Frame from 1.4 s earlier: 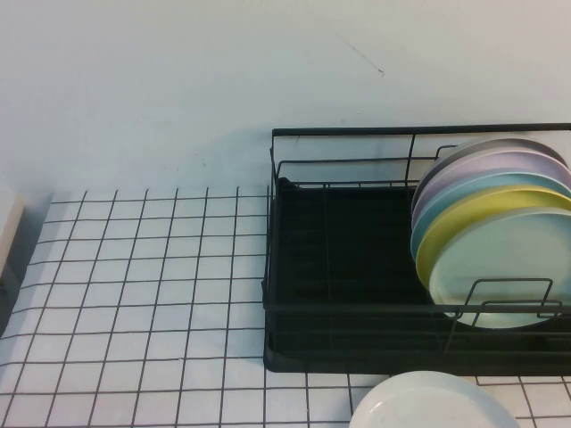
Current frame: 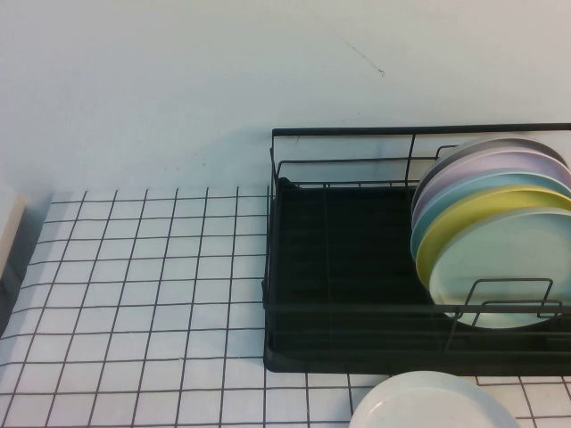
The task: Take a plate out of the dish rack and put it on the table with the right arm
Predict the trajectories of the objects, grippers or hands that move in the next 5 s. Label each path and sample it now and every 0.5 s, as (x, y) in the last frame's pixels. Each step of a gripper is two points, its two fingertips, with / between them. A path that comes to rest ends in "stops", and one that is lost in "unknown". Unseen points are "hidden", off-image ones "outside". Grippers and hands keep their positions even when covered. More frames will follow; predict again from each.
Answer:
mint green plate: (509, 267) (509, 267) (509, 267) (509, 267) (509, 267) (509, 267) (515, 262) (530, 254) (502, 328) (469, 426) (476, 399)
gripper: outside outside outside outside (569, 195)/(569, 241) (561, 201)/(558, 244) (551, 208)/(549, 243) outside outside outside (567, 408)/(568, 423)

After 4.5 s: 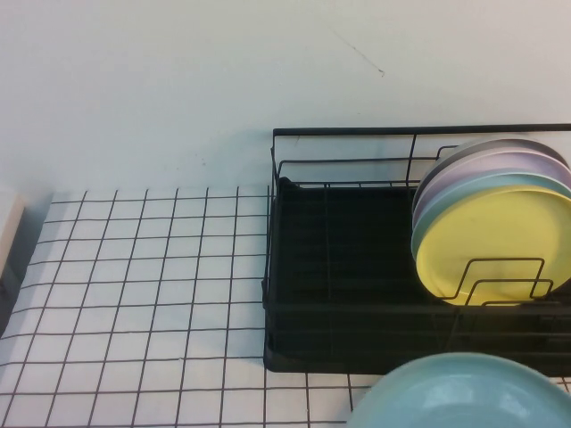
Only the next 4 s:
mint green plate: (469, 426) (476, 399) (465, 426) (454, 426) (443, 426) (436, 426) stops
gripper: outside (567, 408)/(568, 423) (546, 426)/(549, 426) (520, 421)/(522, 426) (542, 404)/(526, 426) outside outside outside outside

